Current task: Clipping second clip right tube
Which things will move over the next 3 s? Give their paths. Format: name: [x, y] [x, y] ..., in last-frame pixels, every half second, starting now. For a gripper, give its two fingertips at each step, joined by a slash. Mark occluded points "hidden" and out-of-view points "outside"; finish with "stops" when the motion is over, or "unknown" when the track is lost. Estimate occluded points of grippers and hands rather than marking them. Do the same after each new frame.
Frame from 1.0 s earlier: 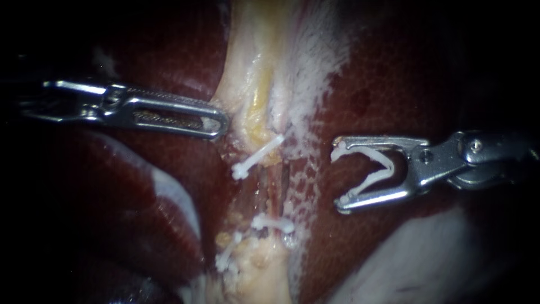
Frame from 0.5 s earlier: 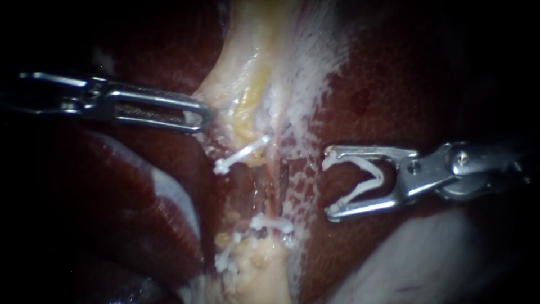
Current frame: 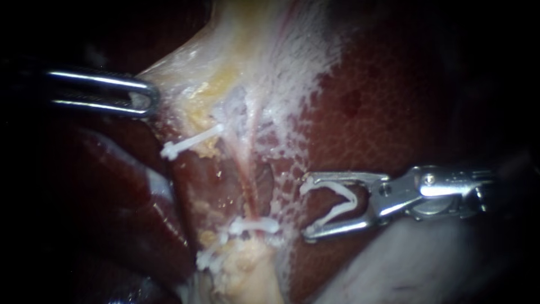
white V-shaped surgical clip: [330, 205] [302, 208] [281, 211] [270, 217] [264, 224] [262, 227] [251, 225]
right gripper: [303, 178]/[305, 236] [276, 182]/[276, 239] [258, 185]/[253, 242] [248, 190]/[242, 249] [244, 199]/[237, 257] [242, 207]/[235, 255] [229, 220]/[223, 240]

